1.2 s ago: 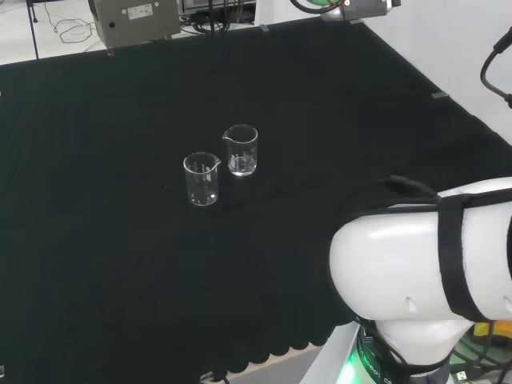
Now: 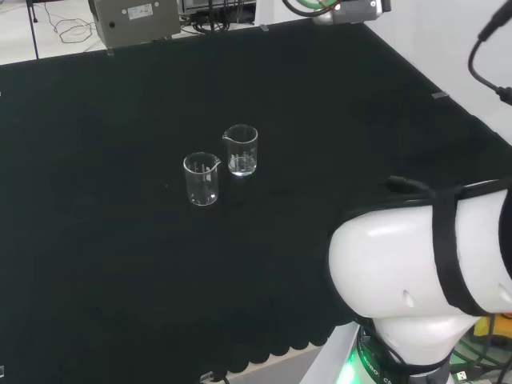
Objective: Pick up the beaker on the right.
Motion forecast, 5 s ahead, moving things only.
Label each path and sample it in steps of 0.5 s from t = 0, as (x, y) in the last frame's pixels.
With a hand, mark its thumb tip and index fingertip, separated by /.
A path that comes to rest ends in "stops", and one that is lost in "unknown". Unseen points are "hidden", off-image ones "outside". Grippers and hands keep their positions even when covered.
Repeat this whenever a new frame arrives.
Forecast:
white and black robot hand: outside (249, 14)/(258, 1) (241, 30)/(251, 11) (232, 52)/(243, 28) (226, 70)/(236, 44) (237, 91)/(239, 59) (248, 111)/(243, 75) (255, 127)/(246, 89) (257, 137)/(248, 100) (253, 149)/(244, 111) (249, 156)/(242, 115)

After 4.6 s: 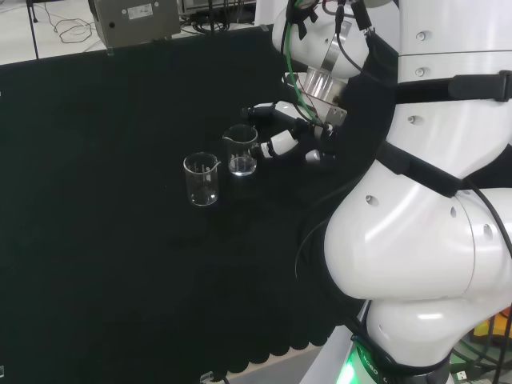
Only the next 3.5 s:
white and black robot hand: (252, 151)/(243, 113) (249, 157)/(242, 116) (243, 157)/(239, 117) (238, 157)/(235, 119) (234, 158)/(232, 121) (231, 158)/(230, 124) (231, 157)/(227, 131) (229, 158)/(224, 136)

